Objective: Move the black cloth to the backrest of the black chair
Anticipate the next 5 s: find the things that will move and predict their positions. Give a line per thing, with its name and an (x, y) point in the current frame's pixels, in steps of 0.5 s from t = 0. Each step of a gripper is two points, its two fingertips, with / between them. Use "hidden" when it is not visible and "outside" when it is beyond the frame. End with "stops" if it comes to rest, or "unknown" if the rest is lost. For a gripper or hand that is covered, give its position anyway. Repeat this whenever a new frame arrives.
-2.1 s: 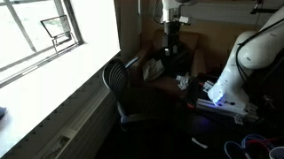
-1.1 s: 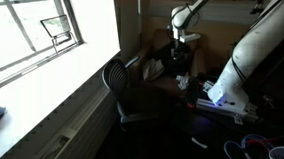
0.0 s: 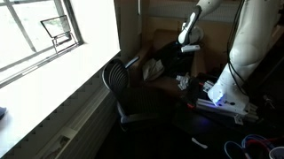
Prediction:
gripper: (189, 59)/(180, 61) (179, 61)/(171, 59) (180, 61)/(172, 58) (184, 65)/(177, 64) (188, 64)/(181, 65) (187, 69)/(179, 70) (186, 72)/(179, 74) (178, 78)/(172, 79) (177, 77)/(171, 78) (177, 74)/(172, 75) (176, 75)/(174, 75)

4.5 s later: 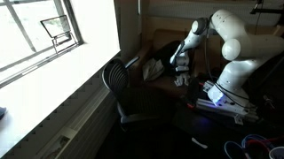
black cloth: (172, 60) (172, 60) (171, 60) (170, 63) (167, 68) (167, 67) (168, 62) (163, 54) (152, 43) (148, 39) (149, 42)
gripper: (177, 74)/(171, 75) (177, 75)/(174, 75) (175, 75)/(174, 75) (169, 71)/(169, 71) (167, 58)/(166, 58) (168, 34)/(168, 33) (174, 31)/(173, 30) (170, 27)/(170, 26) outside outside outside

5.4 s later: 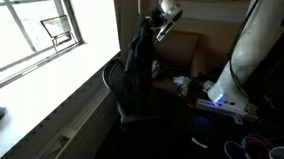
black cloth: (139, 64) (137, 66) (142, 62) (139, 68) (135, 76) (126, 80) (119, 80) (118, 78) (115, 75) (110, 73) (104, 71)
gripper: (146, 23)/(147, 22) (146, 26)/(147, 25) (145, 29)/(146, 28) (144, 35)/(145, 34) (142, 47)/(143, 46) (121, 59)/(122, 58) (114, 57)/(115, 57) (115, 50)/(116, 50) (102, 46)/(102, 46) (88, 45)/(89, 45) (74, 42)/(75, 43)

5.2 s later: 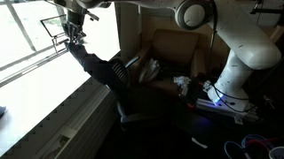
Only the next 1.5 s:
black cloth: (101, 71) (99, 71) (96, 72) (94, 72)
gripper: (72, 45)/(73, 45) (64, 46)/(64, 46) (60, 55)/(61, 56) (54, 52)/(55, 53)

